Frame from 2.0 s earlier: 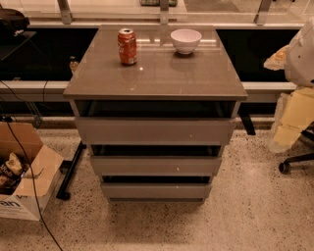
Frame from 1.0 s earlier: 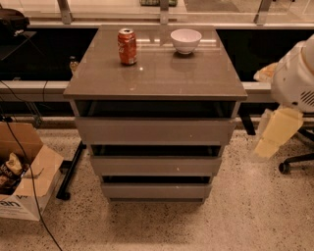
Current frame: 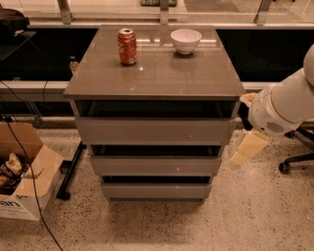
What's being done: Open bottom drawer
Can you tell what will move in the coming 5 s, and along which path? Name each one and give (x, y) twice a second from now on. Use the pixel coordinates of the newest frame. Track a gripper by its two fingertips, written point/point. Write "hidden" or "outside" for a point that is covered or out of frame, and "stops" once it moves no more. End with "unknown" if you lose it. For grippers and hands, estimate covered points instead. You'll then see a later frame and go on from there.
robot gripper: (240, 99)/(234, 164) (233, 115)/(226, 176) (225, 131)/(219, 187) (219, 146)/(212, 197) (216, 157)/(208, 202) (216, 162)/(207, 206) (214, 168)/(203, 211) (205, 175)/(194, 216) (201, 175)/(189, 218) (195, 175)/(181, 217) (191, 176)/(175, 215)

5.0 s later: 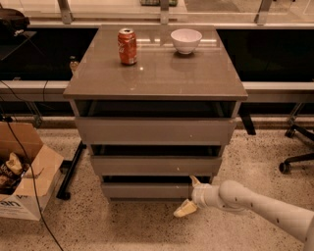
robot gripper: (191, 176)/(175, 215) (191, 176)/(173, 213) (191, 176)/(172, 212) (190, 177)/(171, 210) (189, 177)/(171, 208) (188, 177)/(170, 204) (187, 177)/(170, 200) (185, 180)/(172, 197) (183, 182)/(174, 195) (182, 183)/(174, 198) (185, 183)/(169, 211)

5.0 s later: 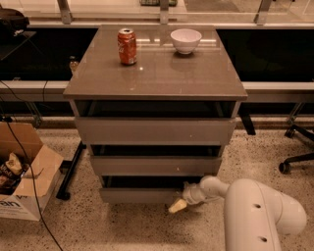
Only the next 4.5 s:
grey drawer: (156, 192) (156, 194) (155, 195) (155, 197) (155, 198) (155, 199) (156, 201) (155, 203) (155, 207) (155, 210)
robot gripper: (185, 183)/(169, 211) (186, 187)/(171, 218) (185, 191)/(173, 218) (183, 195)/(174, 220) (184, 195)/(173, 225) (185, 195)/(173, 230) (186, 202)/(174, 237) (183, 208)/(177, 227) (181, 218)/(178, 232) (180, 223)/(175, 242)

